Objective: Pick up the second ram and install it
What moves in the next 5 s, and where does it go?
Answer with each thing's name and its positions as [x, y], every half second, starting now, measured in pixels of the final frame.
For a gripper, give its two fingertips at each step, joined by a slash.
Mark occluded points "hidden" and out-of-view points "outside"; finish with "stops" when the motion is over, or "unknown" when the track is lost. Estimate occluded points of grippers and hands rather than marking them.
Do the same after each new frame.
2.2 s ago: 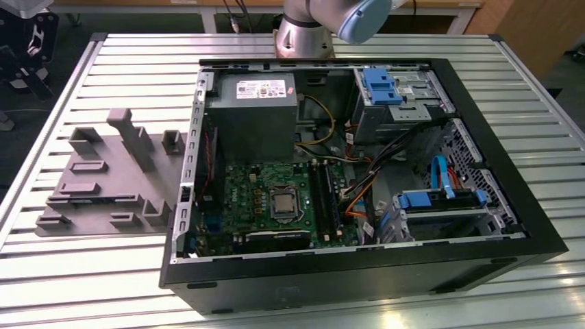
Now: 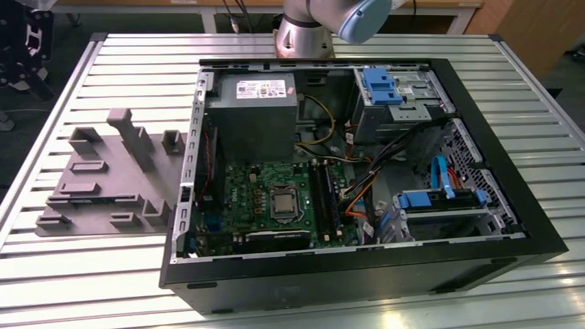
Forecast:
gripper: [53, 113]/[51, 115] [53, 114]/[51, 115] [53, 114]/[51, 115] [53, 115]/[51, 116] [50, 117]/[49, 119] [50, 119]/[49, 120] [51, 121]/[49, 122] [49, 124]/[48, 126] [50, 126]/[49, 128] stops

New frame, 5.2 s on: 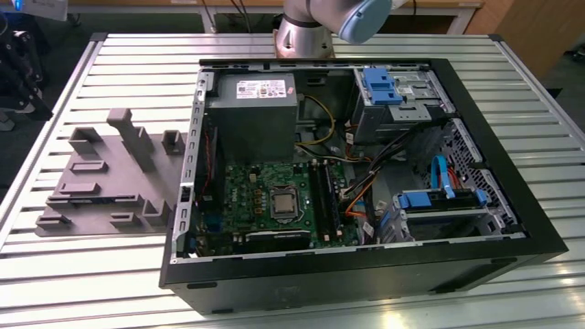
gripper: [50, 132]/[50, 134] [50, 134]/[49, 136] [50, 135]/[49, 136] [51, 133]/[49, 138] [51, 132]/[48, 139] [52, 130]/[48, 141] [53, 128]/[47, 143] [54, 131]/[47, 146] [55, 137]/[48, 151] [58, 140]/[51, 155] [60, 144]/[53, 158]

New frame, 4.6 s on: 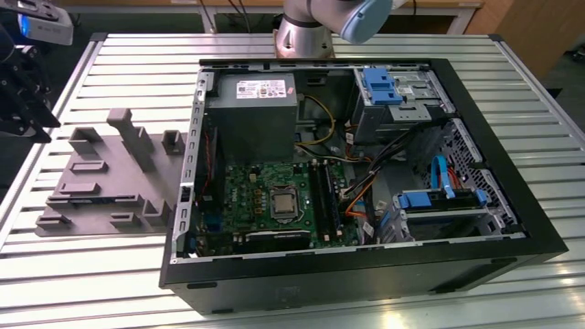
gripper: [58, 141]/[51, 156] [61, 144]/[53, 159] [61, 149]/[56, 159] [61, 150]/[56, 159] [60, 150]/[56, 160] [61, 152]/[56, 161] [61, 154]/[56, 164] [62, 154]/[57, 164] [62, 155]/[57, 164] [63, 153]/[56, 167] [66, 155]/[58, 172]

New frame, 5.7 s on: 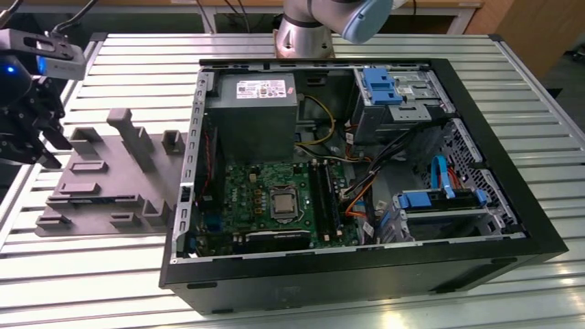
gripper: [70, 162]/[62, 179] [74, 166]/[65, 183] [75, 172]/[67, 189] [78, 176]/[70, 194] [81, 179]/[73, 197] [83, 182]/[76, 200] [85, 185]/[78, 203] [86, 186]/[79, 203] [87, 187]/[80, 204] [89, 190]/[82, 207] [91, 193]/[84, 210]

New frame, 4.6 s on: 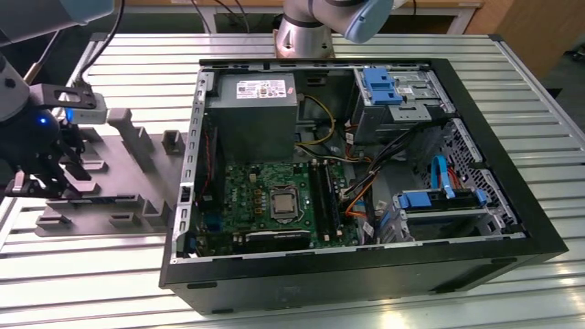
gripper: [90, 190]/[83, 207] [92, 194]/[85, 211] [94, 197]/[87, 214] [96, 199]/[89, 216] [96, 199]/[89, 216] [95, 202]/[91, 214] [97, 203]/[92, 215] stops

